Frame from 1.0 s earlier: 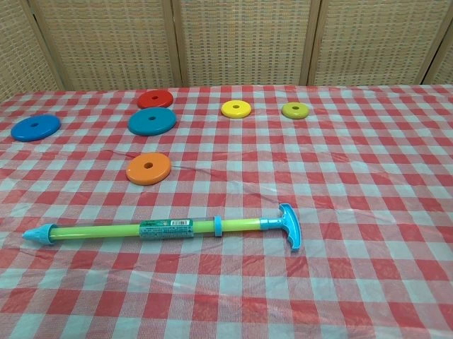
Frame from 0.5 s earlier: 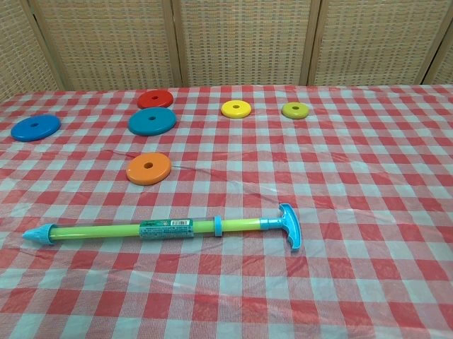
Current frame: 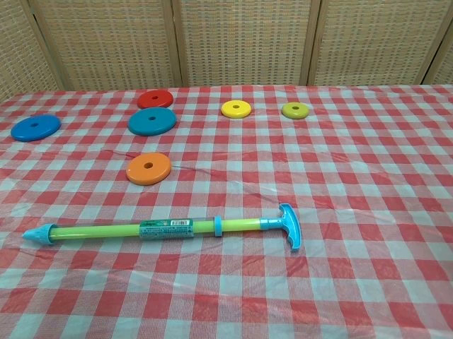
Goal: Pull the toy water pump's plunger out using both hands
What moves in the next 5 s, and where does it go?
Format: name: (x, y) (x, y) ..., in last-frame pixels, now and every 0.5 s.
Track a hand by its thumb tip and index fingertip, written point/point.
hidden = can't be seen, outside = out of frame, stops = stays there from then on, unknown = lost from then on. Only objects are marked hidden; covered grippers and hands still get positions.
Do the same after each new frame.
green and blue toy water pump: (166, 228) (166, 228) (166, 228) (166, 228) (166, 228) (164, 226) (161, 207) (186, 149) (198, 121) (203, 101) (210, 102)
left robot hand: outside outside outside outside outside outside outside outside (21, 124)/(42, 70) (81, 108)/(98, 72) (110, 103)/(122, 79)
right robot hand: outside (370, 194)/(335, 94) (294, 206)/(275, 155) (261, 225)/(251, 191) (256, 224)/(247, 201) (266, 231)/(258, 211) (267, 207)/(261, 192) (282, 154)/(276, 139) (289, 128)/(285, 113) (294, 110)/(291, 95) (301, 111)/(298, 96)

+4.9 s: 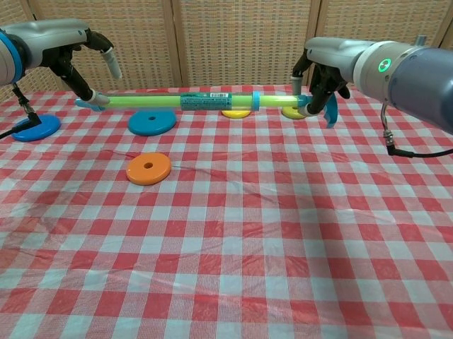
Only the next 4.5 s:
green and blue toy water pump: (208, 102) (214, 104) (216, 104) (217, 105) (212, 109) (210, 108) (216, 103) (228, 100) (253, 149) (265, 160)
left robot hand: (107, 102)/(118, 76) (122, 110)/(132, 88) (128, 113)/(133, 97) (125, 116)/(131, 100) (107, 126)/(112, 111) (86, 134)/(91, 118) (69, 134)/(74, 119) (71, 130)/(75, 115) (78, 141)/(93, 101) (60, 148)/(81, 90)
right robot hand: (299, 110)/(297, 95) (305, 114)/(302, 98) (308, 113)/(305, 98) (314, 112)/(311, 97) (324, 109)/(322, 94) (344, 100)/(342, 87) (375, 90)/(374, 77) (398, 88)/(398, 73) (419, 113)/(412, 83) (422, 115)/(410, 59)

